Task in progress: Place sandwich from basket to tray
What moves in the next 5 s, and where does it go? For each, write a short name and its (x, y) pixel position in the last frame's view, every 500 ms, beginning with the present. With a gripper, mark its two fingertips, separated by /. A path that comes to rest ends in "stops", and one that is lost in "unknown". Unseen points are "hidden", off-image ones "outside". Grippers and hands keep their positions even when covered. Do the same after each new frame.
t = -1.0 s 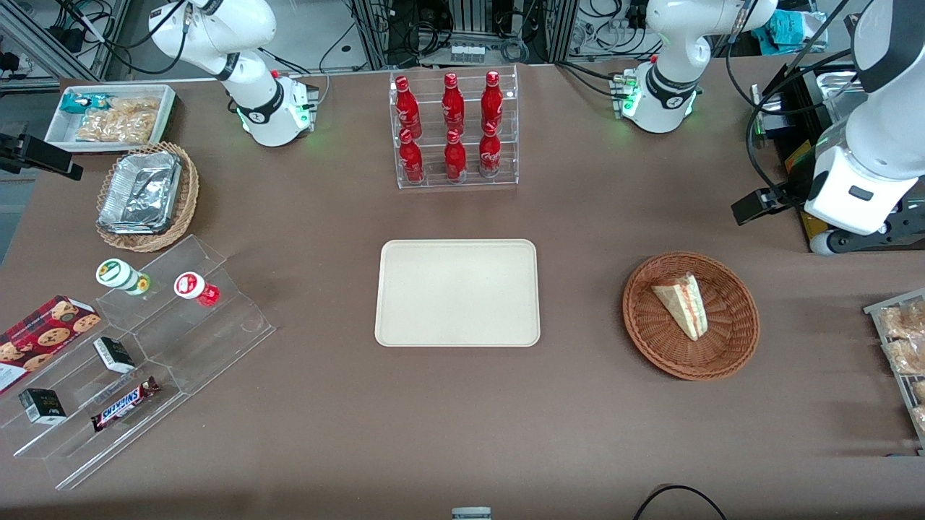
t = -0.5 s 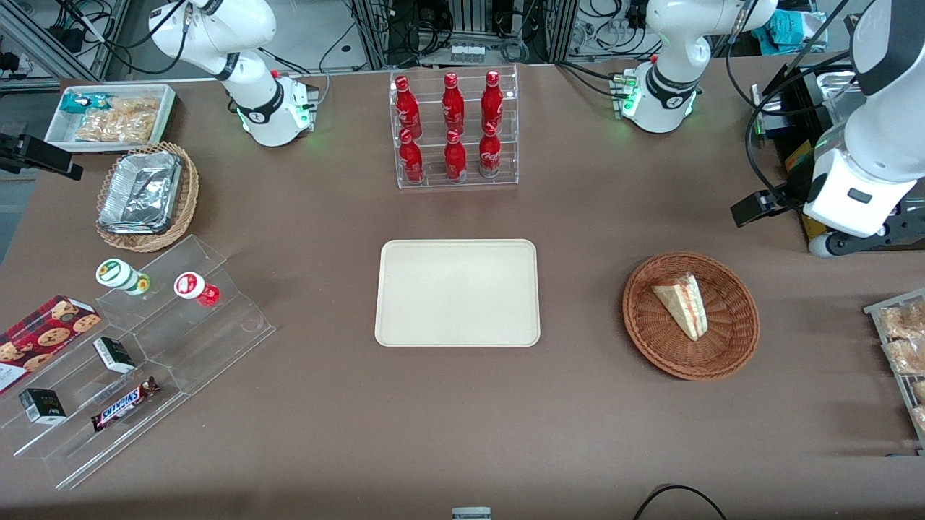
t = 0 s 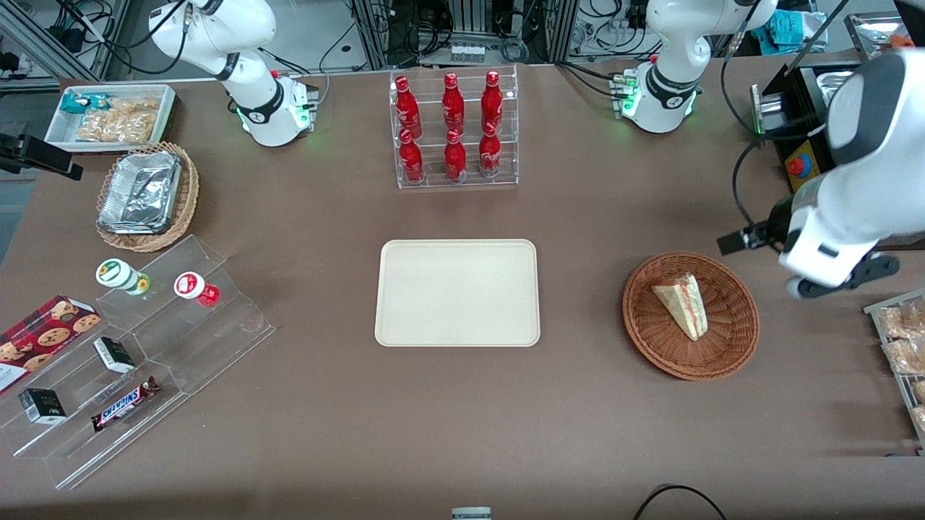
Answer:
triangular sandwich: (682, 305) (682, 305) (682, 305) (682, 306) (682, 307) (682, 309) (615, 301) (541, 293) (488, 287) (475, 287) (468, 287)
gripper: (726, 245)/(778, 229) (687, 303)/(729, 285) (668, 306)/(705, 288) (670, 306)/(703, 287) (669, 310)/(697, 291) (675, 308)/(686, 301) (626, 303)/(635, 300) (522, 267)/(531, 266) (477, 273)/(487, 272) (462, 276)/(477, 275) (444, 285)/(481, 279)

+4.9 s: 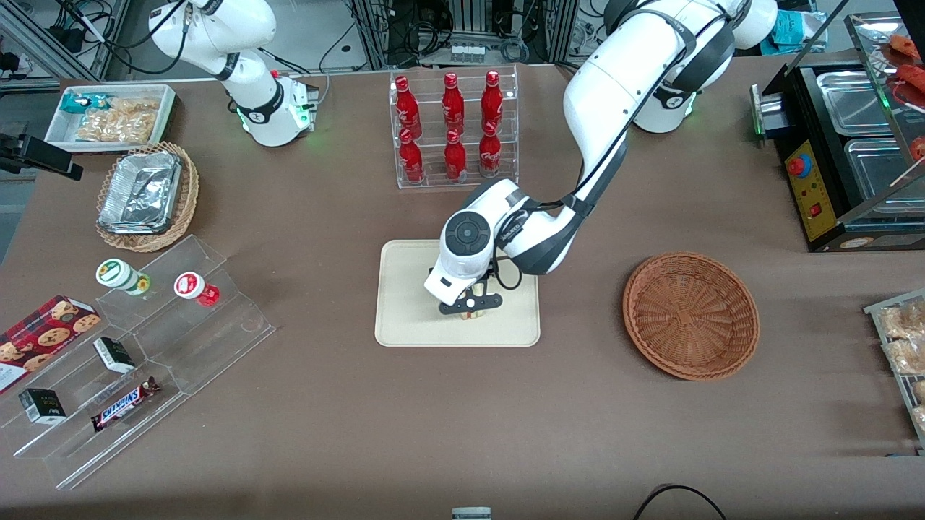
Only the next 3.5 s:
gripper: (446, 283)/(481, 278) (458, 288)/(499, 280) (535, 290)/(580, 274) (686, 269)/(739, 254) (756, 230)/(812, 215) (757, 211)/(815, 197) stops

